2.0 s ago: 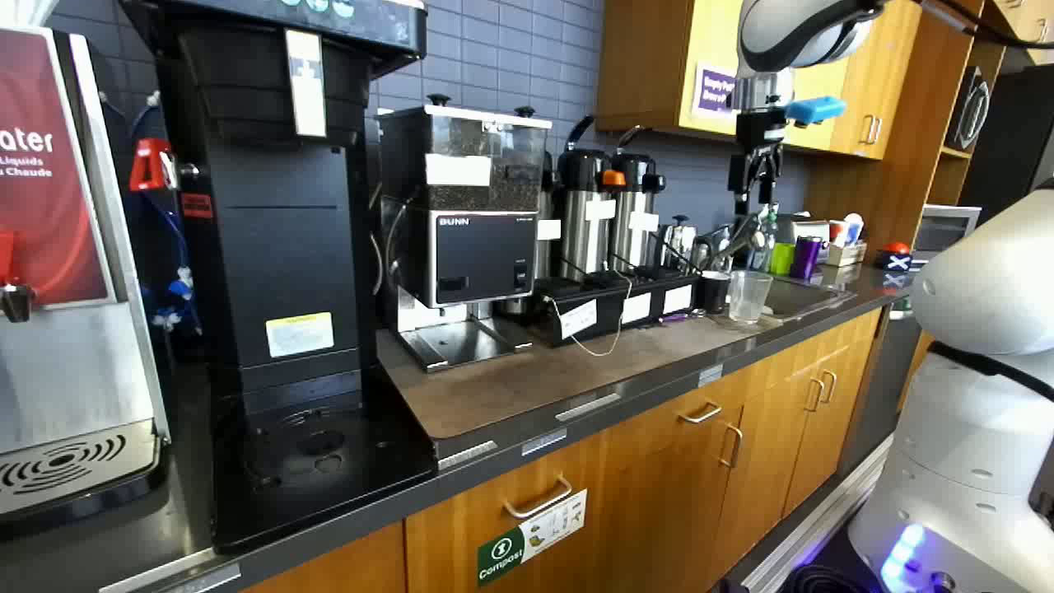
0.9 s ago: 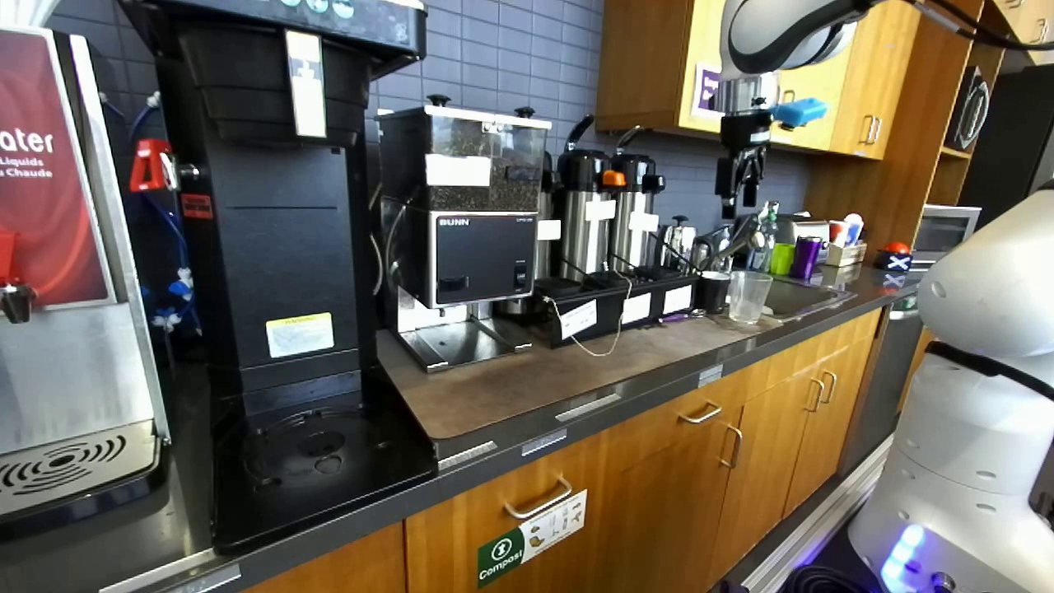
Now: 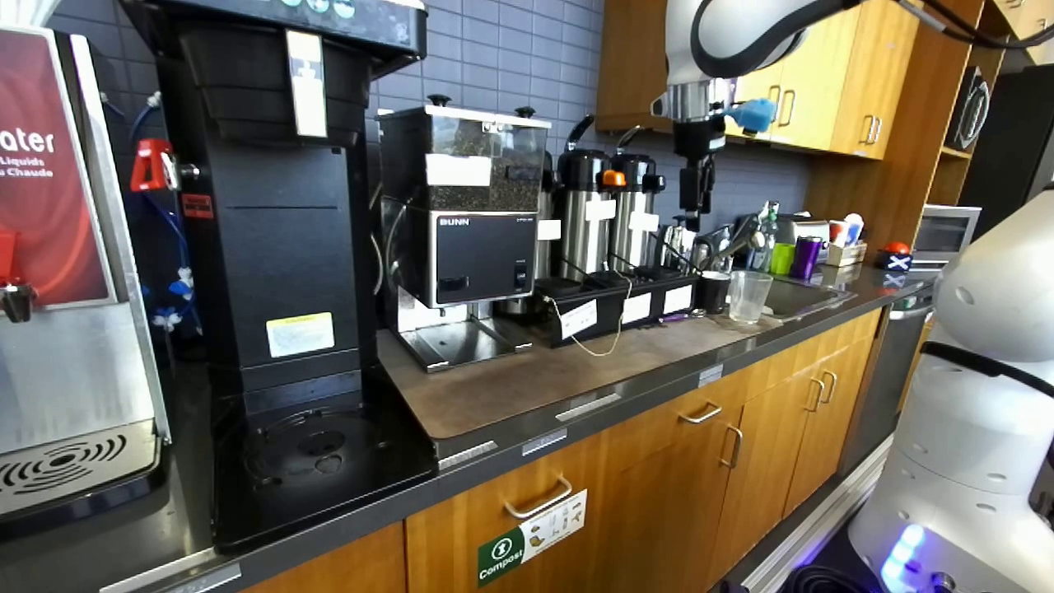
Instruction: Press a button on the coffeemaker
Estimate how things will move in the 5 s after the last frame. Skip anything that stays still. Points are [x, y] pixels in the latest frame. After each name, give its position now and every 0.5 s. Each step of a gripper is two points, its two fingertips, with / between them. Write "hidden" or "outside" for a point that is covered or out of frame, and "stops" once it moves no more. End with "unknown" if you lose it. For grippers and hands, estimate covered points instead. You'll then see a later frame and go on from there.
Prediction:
gripper: [702, 214]/[693, 231] [678, 218]/[675, 238] [654, 224]/[658, 247] [629, 233]/[640, 256] [613, 244]/[639, 265] [599, 247]/[643, 264] [567, 228]/[624, 254] [543, 210]/[603, 264] [522, 178]/[563, 244] stops

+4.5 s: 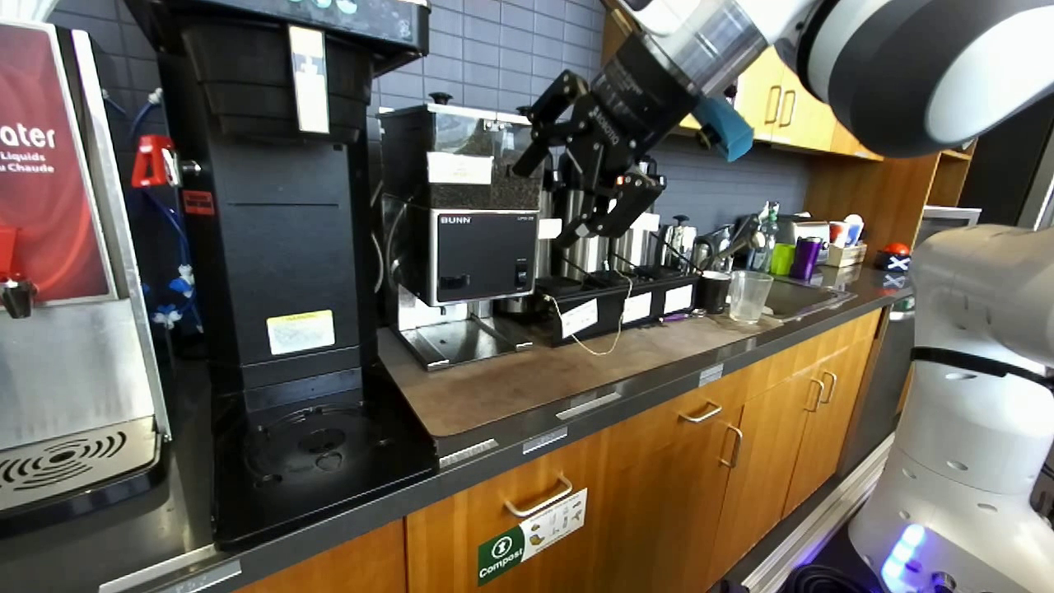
gripper: [520, 176]/[559, 242] [520, 176]/[559, 242] [521, 177]/[559, 243] [520, 176]/[557, 243] [516, 193]/[549, 255] [502, 218]/[533, 274] [490, 243]/[503, 266] [487, 255]/[487, 255] [480, 256]/[480, 256] [473, 269]/[473, 269] [461, 277]/[461, 278]

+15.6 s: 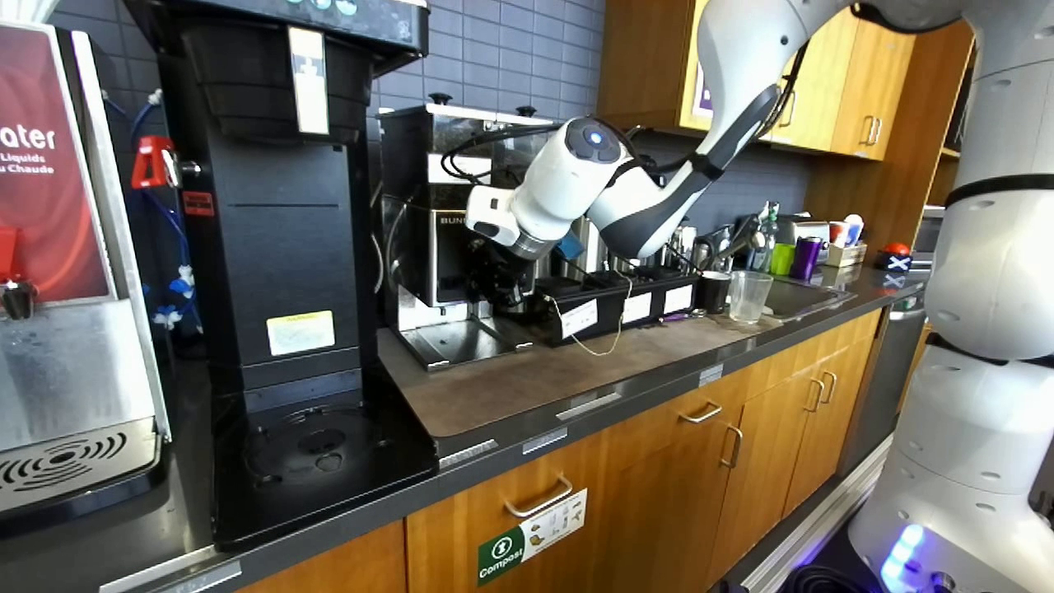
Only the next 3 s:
gripper: [473, 298]/[474, 299] [463, 313]/[463, 313] [484, 302]/[485, 303] [571, 267]/[571, 267] [661, 231]/[661, 232] [673, 190]/[673, 190] [703, 144]/[703, 145]

